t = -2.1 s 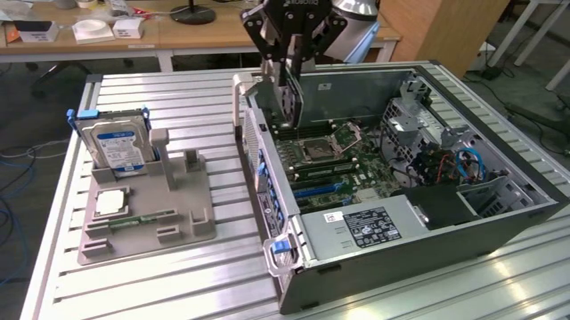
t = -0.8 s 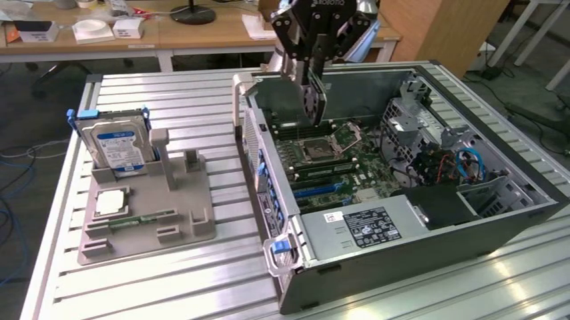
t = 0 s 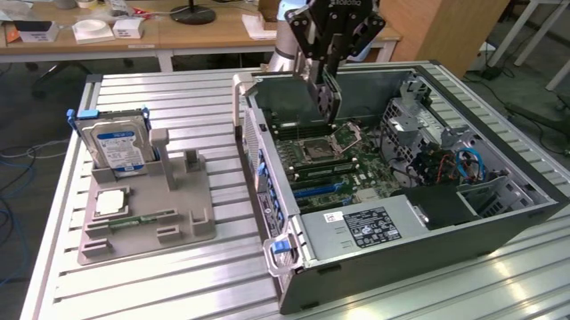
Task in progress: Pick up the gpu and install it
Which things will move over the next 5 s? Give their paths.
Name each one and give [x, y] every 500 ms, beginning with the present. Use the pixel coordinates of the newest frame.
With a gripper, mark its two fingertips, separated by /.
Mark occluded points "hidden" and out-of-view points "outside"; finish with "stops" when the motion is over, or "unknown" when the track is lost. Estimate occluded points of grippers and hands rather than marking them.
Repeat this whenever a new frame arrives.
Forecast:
graphics card: [322, 86] [329, 85] [336, 84] [343, 84] [350, 83] [353, 83] stops
black two-finger gripper: [318, 80]/[329, 79] [326, 80]/[336, 79] [334, 79]/[344, 78] [341, 79]/[351, 78] [349, 78]/[359, 77] [352, 78]/[361, 77] stops

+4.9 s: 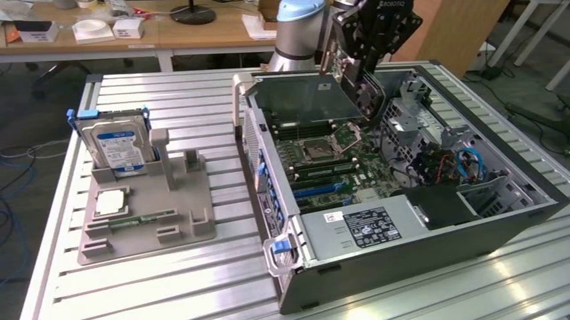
graphics card: [355, 83] [354, 82] [352, 82] [351, 82] [349, 82] [347, 82] [346, 82] stops

